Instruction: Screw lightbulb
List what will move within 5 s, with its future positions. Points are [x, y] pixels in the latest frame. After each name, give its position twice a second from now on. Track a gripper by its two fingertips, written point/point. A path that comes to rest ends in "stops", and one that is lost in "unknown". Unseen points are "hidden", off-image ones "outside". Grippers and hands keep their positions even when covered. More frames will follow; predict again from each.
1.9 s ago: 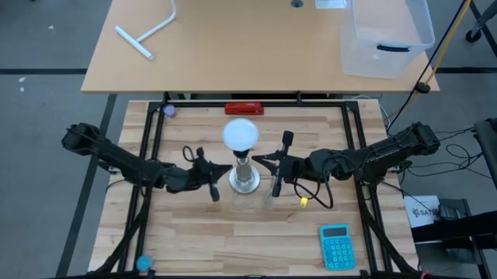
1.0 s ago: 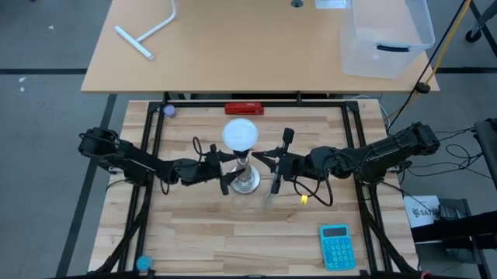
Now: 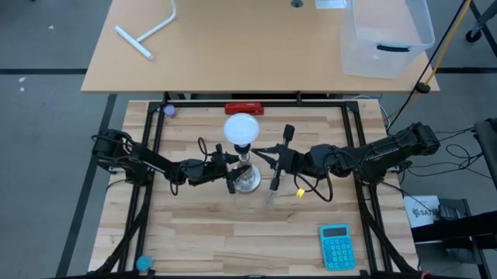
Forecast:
robot's left gripper: [247, 157]/[250, 165] [247, 157]/[250, 165] [247, 157]/[250, 165] [247, 156]/[250, 164] [247, 156]/[250, 163] [247, 156]/[250, 164] [247, 156]/[251, 167] [247, 155]/[251, 166] [242, 157]/[245, 170] [219, 148]/[220, 152] [220, 140]/[220, 140]
robot's right gripper: [252, 150]/[252, 150] [248, 149]/[253, 136] [241, 147]/[245, 132] [240, 141]/[245, 126] [238, 141]/[243, 127] [237, 146]/[242, 131] [245, 147]/[249, 130] [260, 151]/[263, 135] [267, 151]/[269, 137] [264, 137]/[265, 136] [261, 130]/[261, 130]

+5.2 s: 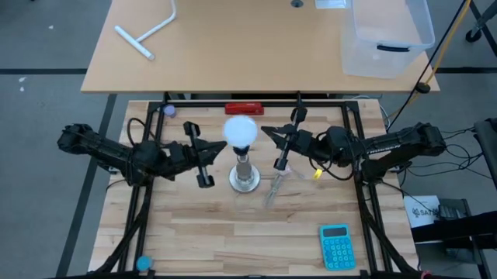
robot's left gripper: [227, 141]/[227, 141] [229, 139]/[229, 139] [229, 136]/[229, 136] [227, 130]/[227, 130] [221, 140]/[221, 140] [220, 137]/[220, 137] [219, 131]/[219, 131] [219, 124]/[219, 125] [214, 137]/[214, 137] [211, 157]/[211, 157] [227, 160]/[227, 160]
robot's right gripper: [261, 126]/[261, 126] [259, 122]/[259, 122] [258, 129]/[258, 129] [256, 143]/[256, 143] [261, 123]/[261, 123] [255, 122]/[255, 122] [251, 129]/[251, 129] [249, 142]/[249, 142] [249, 146]/[249, 146] [253, 148]/[253, 148] [264, 147]/[264, 147]

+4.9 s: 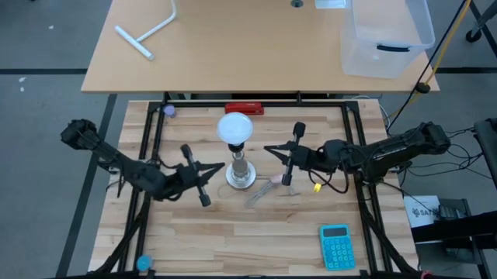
robot's left gripper: [224, 161]/[225, 162] [228, 160]/[228, 160] [229, 157]/[230, 160] [237, 153]/[241, 165] [246, 150]/[249, 159] [245, 150]/[249, 159] [245, 150]/[249, 159] [245, 151]/[248, 160] [246, 153]/[249, 162] [247, 156]/[249, 166] [247, 157]/[250, 167]
robot's right gripper: [264, 147]/[264, 147] [265, 146]/[265, 146] [265, 146]/[265, 146] [265, 146]/[265, 146] [262, 149]/[262, 148] [253, 146]/[258, 133] [233, 143]/[240, 128] [226, 137]/[232, 124] [231, 138]/[233, 129] [230, 144]/[231, 133] [236, 144]/[236, 127]

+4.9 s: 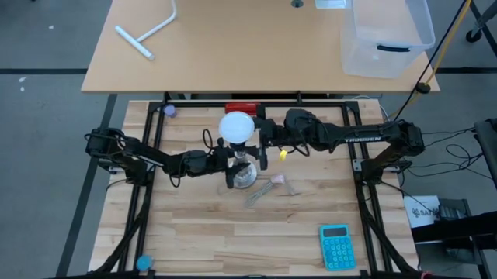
robot's right gripper: [232, 147]/[232, 131] [248, 140]/[251, 123] [243, 147]/[250, 131] [235, 142]/[244, 127] [233, 140]/[240, 125] [232, 141]/[234, 132] [233, 144]/[232, 134] [237, 145]/[234, 135] [238, 152]/[233, 134] [252, 145]/[249, 125] [254, 145]/[254, 128]

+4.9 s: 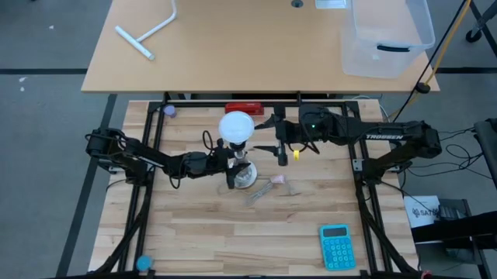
robot's right gripper: [253, 146]/[253, 129] [254, 146]/[255, 129] [239, 148]/[243, 131] [226, 144]/[231, 129] [225, 146]/[226, 135] [232, 146]/[230, 136] [239, 152]/[232, 135] [250, 138]/[248, 115] [250, 149]/[254, 128] [239, 151]/[248, 132] [222, 142]/[234, 124]

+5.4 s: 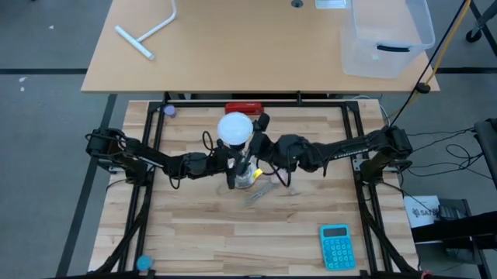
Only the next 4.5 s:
robot's right gripper: [221, 143]/[230, 124] [222, 140]/[226, 131] [223, 146]/[222, 137] [235, 152]/[230, 142] [240, 159]/[229, 143] [250, 150]/[241, 127] [251, 138]/[249, 114] [255, 157]/[253, 133] [257, 162]/[262, 140] [267, 161]/[271, 142]

